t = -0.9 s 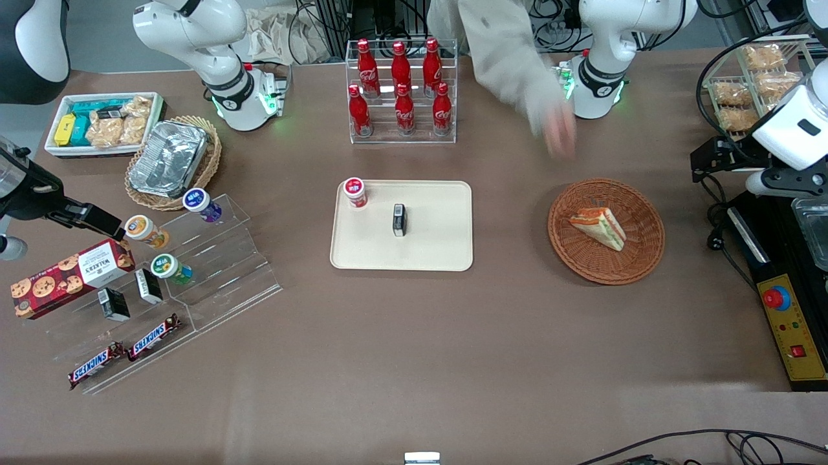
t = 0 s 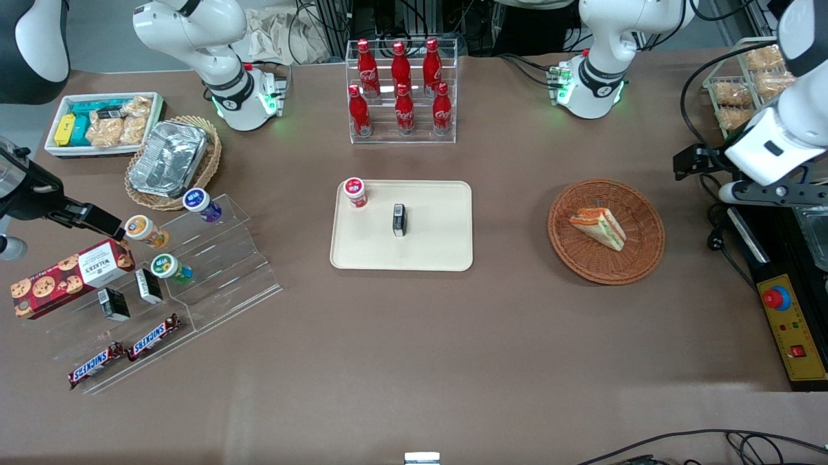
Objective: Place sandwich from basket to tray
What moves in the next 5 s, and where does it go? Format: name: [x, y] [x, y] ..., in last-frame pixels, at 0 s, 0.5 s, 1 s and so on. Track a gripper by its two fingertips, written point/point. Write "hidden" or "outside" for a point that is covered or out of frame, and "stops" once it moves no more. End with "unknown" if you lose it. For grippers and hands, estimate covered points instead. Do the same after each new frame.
triangular wrapped sandwich: [599, 227] [599, 227] [599, 227] [599, 227] [599, 227] [599, 227] [612, 219] [628, 209] [645, 199] [630, 190] [600, 185]
gripper: [678, 176]/[729, 178] [646, 188]/[689, 184] [616, 200]/[649, 181] [601, 225]/[626, 201] [590, 230]/[611, 206] [593, 228]/[614, 205] [601, 229]/[609, 219] [619, 220]/[623, 215] [652, 197]/[656, 194] [654, 185]/[658, 184] [609, 176]/[614, 174]

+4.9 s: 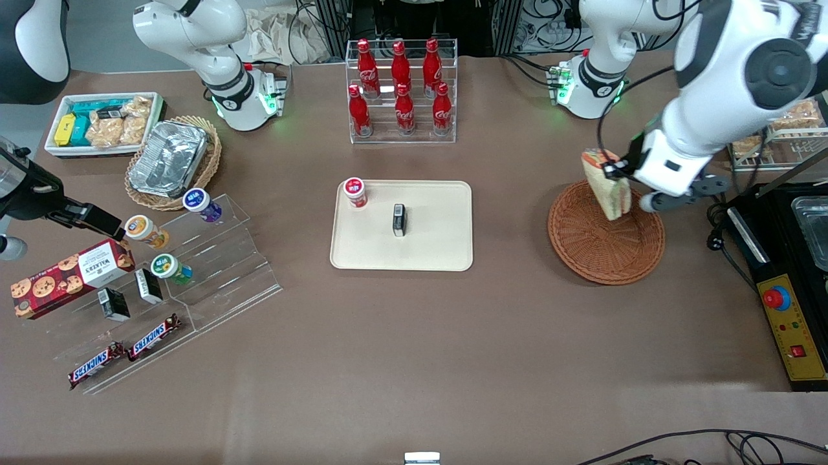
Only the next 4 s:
triangular wrapped sandwich: [607, 183] [555, 194] [508, 205] [478, 220] [462, 228] [454, 231] [451, 231] stops
gripper: [616, 177]/[620, 176] [559, 173]/[563, 172] [503, 186]/[507, 185] [472, 197]/[476, 197] [457, 213]/[460, 213] [447, 219]/[451, 220] [443, 222]/[470, 223] [516, 215]/[557, 215] [605, 199]/[652, 200]

